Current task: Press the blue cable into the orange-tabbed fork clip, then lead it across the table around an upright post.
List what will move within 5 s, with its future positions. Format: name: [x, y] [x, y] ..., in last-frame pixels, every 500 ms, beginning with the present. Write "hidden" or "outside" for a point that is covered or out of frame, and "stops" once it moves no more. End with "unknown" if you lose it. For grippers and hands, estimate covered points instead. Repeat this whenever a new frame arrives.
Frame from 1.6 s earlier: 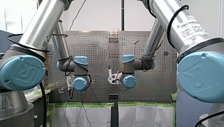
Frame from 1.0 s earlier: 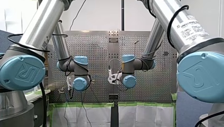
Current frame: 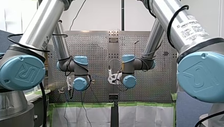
robot's left gripper: [88, 77] [88, 77] [88, 77] [88, 77] [88, 77] [88, 77] [88, 77] [88, 77] [88, 78] [87, 82] [87, 81]
robot's right gripper: [120, 75] [120, 75] [120, 75] [120, 75] [120, 75] [120, 75] [120, 75] [120, 75] [120, 75] [118, 82] [119, 91]

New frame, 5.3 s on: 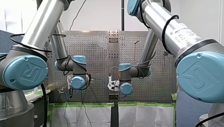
blue cable: [85, 98] [82, 97] [81, 99] [81, 102] [81, 102] stops
robot's left gripper: [89, 77] [84, 74] [80, 79] [78, 86] [81, 88] [80, 88] [81, 89] [80, 88] [79, 87] stops
robot's right gripper: [121, 82] [118, 73] [117, 78] [118, 87] [118, 86] [119, 88] [121, 88] [121, 88] [123, 88] [124, 90] [126, 90]

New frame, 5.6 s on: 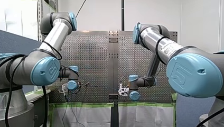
robot's left gripper: [79, 85] [77, 87] [79, 90] [79, 90] [80, 86] [81, 86] [82, 86] [83, 86] [86, 86] [90, 83] [92, 81]

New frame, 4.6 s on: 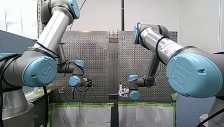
blue cable: [86, 99] [86, 98] [86, 99] [86, 99] [86, 100] [87, 100] [87, 99] [87, 98] [87, 98] [88, 94] [88, 91]
robot's left gripper: [91, 83] [92, 81] [93, 86] [93, 85] [95, 86] [96, 85] [96, 85] [94, 85] [94, 85] [98, 79] [100, 69]
robot's right gripper: [128, 90] [129, 90] [129, 90] [129, 90] [129, 90] [129, 90] [129, 90] [128, 90] [129, 90] [128, 83] [127, 74]

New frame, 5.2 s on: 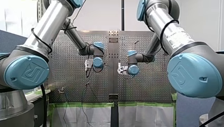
blue cable: [89, 89] [89, 85] [90, 83] [91, 80] [92, 78] [93, 76] [94, 75] [96, 75] [97, 75] [98, 74] [99, 74]
robot's left gripper: [101, 65] [102, 55] [102, 53] [103, 47] [107, 41] [111, 36] [114, 32] [117, 34] [121, 36] [122, 34] [126, 37]
robot's right gripper: [127, 71] [126, 60] [126, 46] [127, 33] [133, 22] [137, 24] [142, 25] [147, 27] [151, 30] [156, 32] [158, 35]

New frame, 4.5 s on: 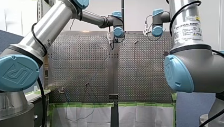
blue cable: [98, 74] [99, 74] [100, 75] [100, 76] [100, 76] [101, 76] [101, 76] [102, 75] [103, 75] [105, 75] [107, 74]
robot's left gripper: [122, 34] [126, 37] [127, 41] [127, 45] [126, 48] [126, 48] [125, 48] stops
robot's right gripper: [156, 32] [158, 35] [157, 41] [156, 51] [155, 58] [154, 60] [154, 62] [154, 67] [155, 75] [158, 82] [163, 90]

